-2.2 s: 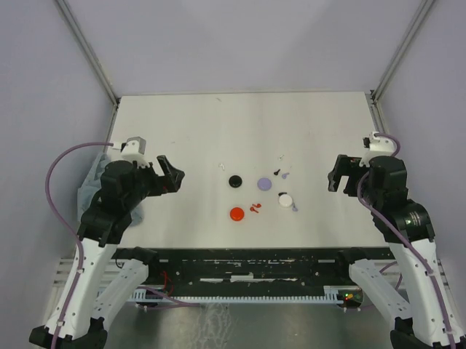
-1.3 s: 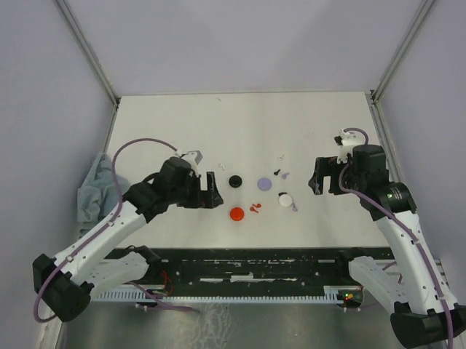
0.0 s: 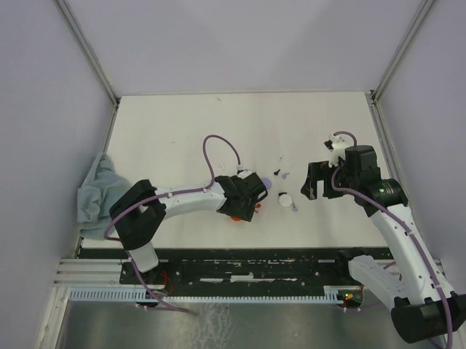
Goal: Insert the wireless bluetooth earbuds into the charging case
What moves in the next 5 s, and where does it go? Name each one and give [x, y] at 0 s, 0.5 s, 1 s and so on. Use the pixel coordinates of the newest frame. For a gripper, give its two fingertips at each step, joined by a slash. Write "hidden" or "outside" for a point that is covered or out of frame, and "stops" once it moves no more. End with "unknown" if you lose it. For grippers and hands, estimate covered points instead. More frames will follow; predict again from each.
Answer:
red charging case: [237, 214] [237, 214] hidden hidden [244, 186] [245, 187] [243, 183] [244, 173] [248, 165] [246, 161] [241, 160]
robot's left gripper: [227, 212]/[245, 217] [232, 212]/[245, 216] [231, 205]/[243, 210] [236, 184]/[245, 195] [242, 180]/[244, 195] [244, 178]/[246, 193] [244, 174]/[246, 196] [222, 165]/[238, 189] [210, 170]/[228, 180] [226, 166]/[233, 170] [233, 163]/[234, 164]
robot's right gripper: [302, 190]/[324, 186] [301, 191]/[323, 187] [291, 190]/[311, 186] [275, 174]/[289, 169] [254, 179]/[264, 174] [243, 185]/[250, 180] [244, 184]/[246, 182] [245, 173]/[247, 172] [251, 165]/[253, 164] [247, 162]/[249, 161] [237, 157]/[239, 156]

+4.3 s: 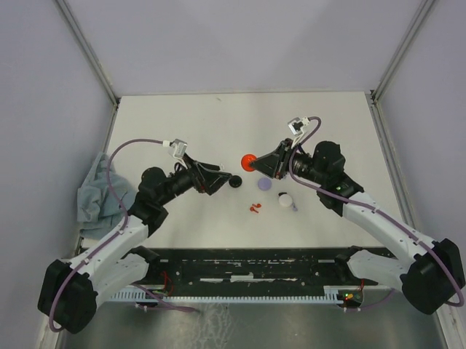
red charging case: [248, 162] [243, 161] [237, 159] [233, 158] [235, 166] [237, 172] [237, 174] [236, 177] stops
robot's left gripper: [220, 167]/[231, 174] [230, 165]/[233, 168] [233, 160]/[233, 162] [233, 161]/[233, 162] [233, 167]/[234, 168] [234, 172]/[234, 173] [234, 173]/[234, 175] [237, 174]/[238, 179] [238, 176]/[238, 181] stops
robot's right gripper: [250, 163]/[252, 162] [240, 160]/[241, 159] [236, 159]/[237, 158] [235, 159]/[236, 157] [234, 163]/[238, 156] [236, 168]/[237, 164] [236, 169]/[236, 166] [234, 172]/[235, 170] stops

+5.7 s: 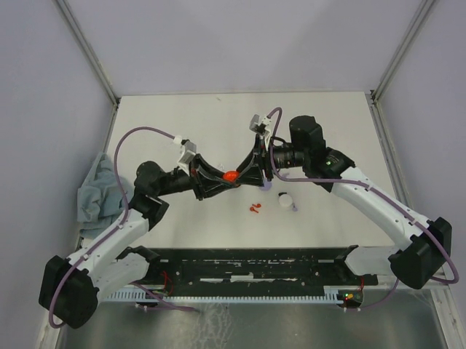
red charging case: [232, 177] [231, 183] [222, 177] [210, 172] [205, 170] [202, 169] [202, 169] [203, 169] [205, 168] [207, 167] [214, 168]
robot's left gripper: [234, 180]/[235, 184] [232, 187]/[233, 192] [222, 180]/[225, 184] [210, 174]/[213, 178] [205, 172]/[209, 176] [202, 171]/[206, 175] [202, 172]/[206, 175] [204, 172]/[207, 176] [205, 170]/[209, 174] [208, 168]/[211, 173] [215, 169]/[218, 173]
robot's right gripper: [235, 180]/[237, 170] [237, 175]/[240, 166] [248, 177]/[256, 170] [253, 205]/[262, 199] [246, 210]/[253, 204] [250, 212]/[256, 207] [251, 212]/[254, 208] [252, 210]/[254, 208] [250, 197]/[252, 195] [256, 178]/[258, 176] [258, 166]/[260, 166]

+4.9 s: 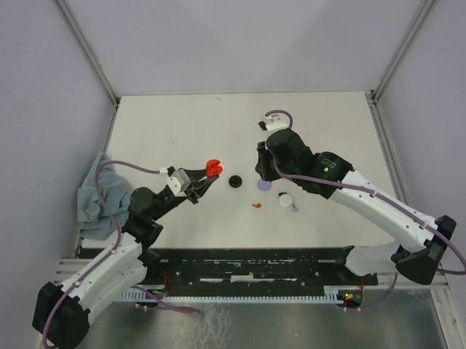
red charging case: [213, 168] [221, 166] [226, 164] [225, 161] [224, 158] [226, 158] [227, 158] [218, 160] [204, 166] [200, 173] [200, 173]
robot's left gripper: [215, 169]/[218, 173] [223, 167]/[225, 172] [228, 164]/[231, 169] [227, 161]/[230, 166] [227, 159]/[230, 164] [229, 160]/[232, 164] [230, 159]/[233, 163] [220, 161]/[224, 164] [202, 172]/[206, 174] [201, 177]/[205, 179] [201, 177]/[205, 179]
robot's right gripper: [258, 167]/[261, 166] [249, 157]/[252, 157] [234, 153]/[237, 153] [227, 154]/[229, 153] [226, 154]/[228, 154] [227, 157]/[230, 156] [230, 156]/[241, 155] [240, 163]/[256, 158] [250, 194]/[265, 188] [255, 207]/[268, 202] [256, 211]/[269, 206]

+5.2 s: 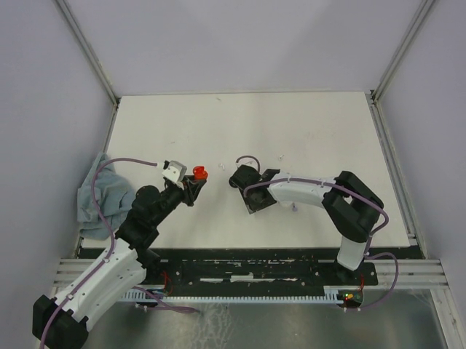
red charging case: [200, 173] [200, 172] [199, 172] [200, 172] [202, 172] [203, 172] [204, 173] [206, 174] [210, 175] [217, 176] [221, 175]
robot's left gripper: [201, 177]/[205, 179] [201, 176]/[205, 179] [200, 175]/[204, 178] [201, 175]/[205, 178] [203, 176]/[206, 178] [204, 176]/[208, 178] [205, 176]/[209, 179] [206, 177]/[209, 180] [210, 178]/[213, 181] [219, 179]/[222, 183] [223, 175]/[225, 180]
robot's right gripper: [255, 208]/[267, 203] [261, 207]/[273, 201] [263, 203]/[274, 197] [260, 194]/[272, 190] [255, 195]/[263, 193] [255, 199]/[261, 198] [255, 199]/[260, 198] [256, 200]/[260, 199] [256, 195]/[259, 194] [247, 173]/[249, 171] [227, 167]/[230, 165]

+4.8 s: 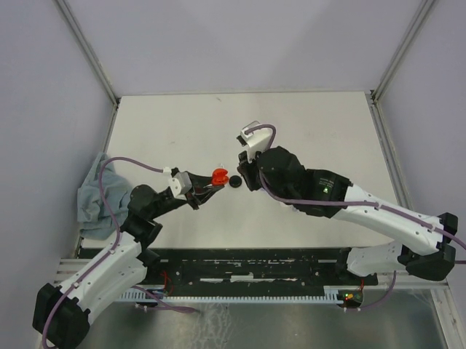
robot's left gripper: [221, 178]/[223, 183] [224, 173]/[226, 178] [223, 172]/[226, 177] [222, 169]/[224, 174] [221, 167]/[224, 172] [222, 168]/[225, 173] [224, 170]/[226, 174] [225, 171]/[227, 175] stops
robot's right gripper: [239, 166]/[242, 164] [219, 169]/[222, 167] [217, 168]/[219, 166] [217, 168]/[219, 166] [216, 170]/[219, 167] [210, 175]/[224, 162] [223, 167]/[240, 152] [233, 169]/[251, 155] [229, 173]/[246, 159] [223, 176]/[239, 162] [218, 174]/[236, 159]

